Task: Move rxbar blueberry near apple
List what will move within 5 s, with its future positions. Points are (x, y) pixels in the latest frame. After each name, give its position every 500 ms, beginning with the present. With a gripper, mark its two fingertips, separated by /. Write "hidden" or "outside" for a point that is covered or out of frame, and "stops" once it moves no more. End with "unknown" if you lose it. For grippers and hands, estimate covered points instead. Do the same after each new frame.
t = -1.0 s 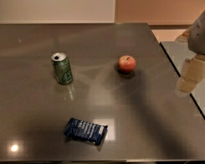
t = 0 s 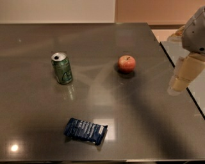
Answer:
dark blue snack bar: (86, 131) (86, 131) (86, 131) (86, 131) (86, 131) (86, 131) (86, 131) (85, 130) (84, 129) (94, 119) (107, 104)
robot gripper: (172, 93)/(168, 40) (154, 102)/(151, 47) (135, 115)/(131, 58) (120, 132)/(115, 73) (107, 150)/(101, 87) (98, 160)/(94, 96) (93, 159)/(90, 102) (89, 151)/(87, 109) (86, 137)/(86, 118) (96, 127)/(96, 108) (109, 111)/(111, 94)

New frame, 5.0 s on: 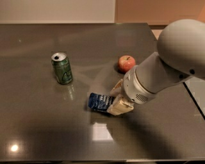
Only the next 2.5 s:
dark blue snack bar: (107, 104) (121, 93) (131, 88) (133, 86) stops
robot gripper: (109, 111)/(111, 94) (122, 100)/(124, 85) (132, 94)/(134, 82) (133, 92)/(135, 80) stops

